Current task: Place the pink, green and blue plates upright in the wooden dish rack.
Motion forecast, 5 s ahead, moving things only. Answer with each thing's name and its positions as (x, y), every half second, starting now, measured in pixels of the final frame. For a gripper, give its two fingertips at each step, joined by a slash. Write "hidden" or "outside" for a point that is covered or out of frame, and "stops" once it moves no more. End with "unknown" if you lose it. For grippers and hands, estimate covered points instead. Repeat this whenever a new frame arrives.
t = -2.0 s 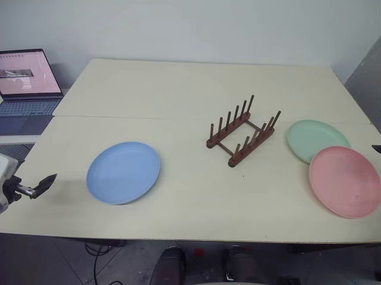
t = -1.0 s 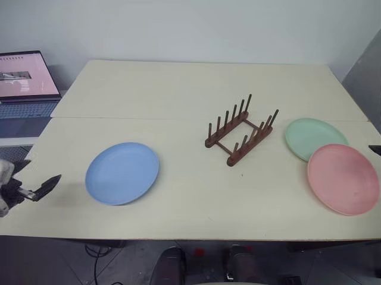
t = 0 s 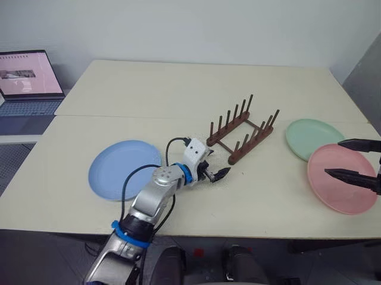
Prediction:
wooden dish rack: (243, 135) (245, 134) (247, 134) (251, 164) (258, 163) (261, 163) (261, 162) (260, 156) (256, 145) stops
left gripper: (214, 151)/(231, 167) (230, 153)/(246, 164) (232, 154)/(239, 158) (218, 176)/(219, 187) (225, 170)/(225, 183) (219, 176)/(218, 191) (220, 191)/(220, 199) (229, 177)/(232, 180) (228, 164)/(229, 167) (222, 169)/(222, 178) (218, 172)/(214, 202)
right gripper: (337, 143)/(324, 170) (332, 143)/(318, 169) (333, 140)/(317, 165) (331, 159)/(319, 186) (332, 165)/(321, 194) (320, 174)/(311, 198) (295, 184)/(292, 195) (281, 179)/(279, 181) (275, 166)/(273, 169) (280, 170)/(276, 175) (311, 185)/(293, 188)

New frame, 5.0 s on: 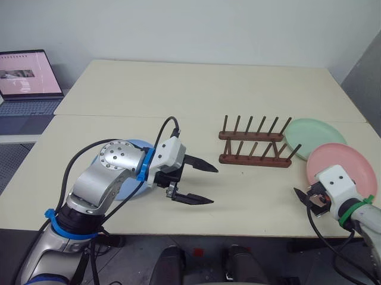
pink plate: (344, 180) (344, 179) (369, 135) (337, 116) (311, 99) (308, 107) (305, 116) (304, 129) (303, 129) stops
left gripper: (218, 172)/(214, 202) (229, 168)/(223, 200) (223, 155)/(220, 187) (221, 145)/(220, 177) (220, 138)/(220, 169) (224, 135)/(225, 167) (227, 134)/(228, 166) (229, 135)/(230, 167) (228, 145)/(229, 178) (234, 152)/(232, 185) (239, 159)/(236, 193)
right gripper: (311, 185)/(293, 188) (318, 181)/(310, 186) (348, 146)/(343, 151) (334, 117)/(330, 119) (324, 92)/(319, 93) (321, 95)/(316, 97) (332, 91)/(328, 93) (355, 82)/(351, 87) (350, 124)/(337, 131) (333, 136)/(325, 142) (315, 148)/(313, 153)

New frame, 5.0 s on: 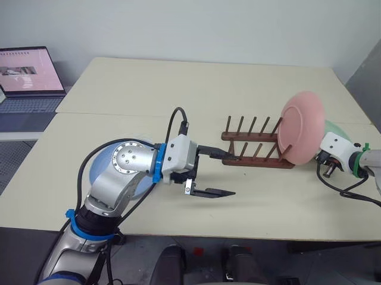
green plate: (321, 141) (331, 54) (291, 36) (279, 97) (272, 115) (265, 125) stops
blue plate: (124, 170) (124, 170) (124, 170) (124, 170) (124, 170) (124, 170) (124, 170) (124, 170) (127, 162) (152, 127) (176, 96)
left gripper: (239, 159)/(236, 193) (219, 142)/(221, 173) (210, 134)/(214, 163) (214, 137)/(217, 167) (215, 139)/(219, 168) (202, 136)/(210, 163) (140, 133)/(158, 148) (92, 178)/(99, 165) (107, 173)/(109, 165) (128, 136)/(127, 129) (146, 103)/(144, 96)
right gripper: (315, 148)/(313, 153) (331, 71)/(322, 75) (298, 49)/(291, 50) (289, 103)/(283, 104) (284, 112)/(278, 114) (285, 105)/(277, 112) (275, 112)/(268, 142) (249, 118)/(249, 150) (239, 119)/(242, 155) (216, 115)/(218, 150) (194, 109)/(196, 143)

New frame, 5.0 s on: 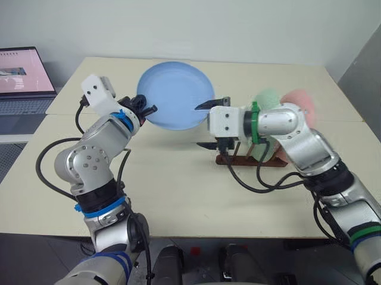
blue plate: (176, 96) (189, 79) (202, 62) (221, 51) (231, 89) (234, 97) (237, 98) (239, 100) (240, 105) (241, 109) (236, 120)
left gripper: (146, 103)/(144, 96) (146, 102)/(152, 105) (146, 101)/(160, 114) (160, 110)/(174, 137) (180, 116)/(189, 148) (185, 116)/(193, 149) (187, 116)/(195, 149) (187, 116)/(196, 149) (188, 117)/(196, 148) (189, 116)/(197, 148) (193, 122)/(199, 155)
right gripper: (194, 109)/(196, 143) (203, 96)/(202, 120) (211, 83)/(208, 96) (227, 72)/(221, 74) (236, 94)/(230, 95) (238, 96)/(232, 97) (241, 95)/(236, 96) (243, 94)/(238, 95) (245, 96)/(240, 97) (247, 100)/(242, 102) (240, 109)/(235, 110)

